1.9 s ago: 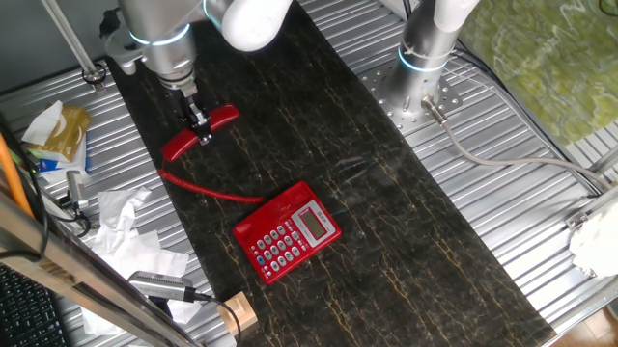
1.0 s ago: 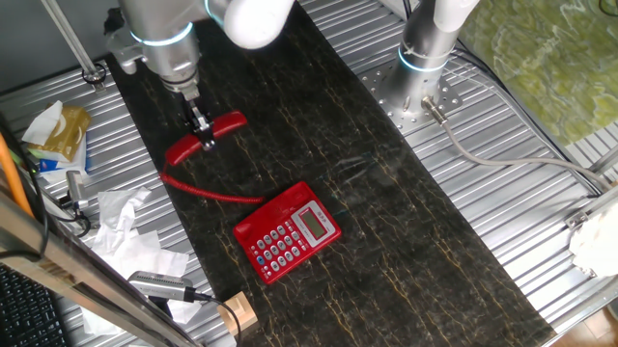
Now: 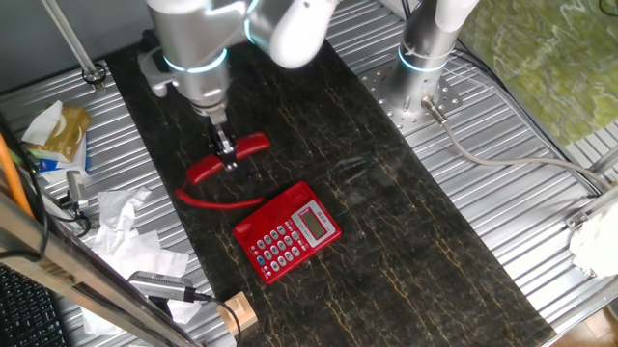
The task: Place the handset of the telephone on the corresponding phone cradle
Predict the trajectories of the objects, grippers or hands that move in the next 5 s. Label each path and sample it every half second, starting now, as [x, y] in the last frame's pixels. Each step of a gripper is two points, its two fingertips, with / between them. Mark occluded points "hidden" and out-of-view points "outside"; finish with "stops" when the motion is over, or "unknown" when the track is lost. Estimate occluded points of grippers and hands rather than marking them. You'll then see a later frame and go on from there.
red telephone handset: [227, 157] [235, 166] [244, 174] [252, 182] [256, 188] stops
gripper: [227, 167]/[220, 154] [237, 178]/[229, 164] [244, 185]/[236, 171] [252, 194]/[245, 179] [257, 198]/[250, 183] [259, 203]/[252, 188] stops

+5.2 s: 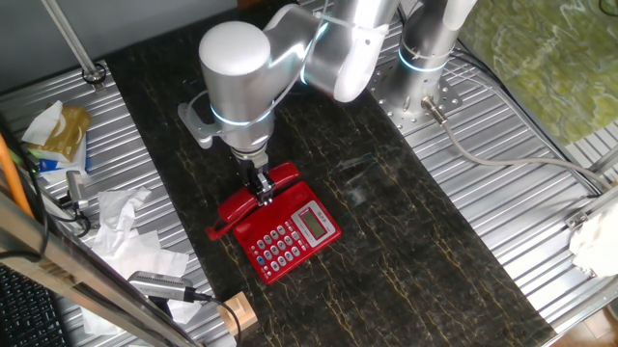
red telephone handset: [258, 191] [258, 190] [258, 190] [258, 190] [261, 190] [270, 196] [273, 200] [272, 201] stops
gripper: [261, 202]/[250, 188] [261, 201]/[250, 188] [261, 201]/[250, 188] [262, 201]/[250, 188] [264, 200]/[252, 188] [275, 204]/[264, 190] [279, 210]/[269, 196] [278, 211]/[268, 197] [274, 215]/[264, 201] stops

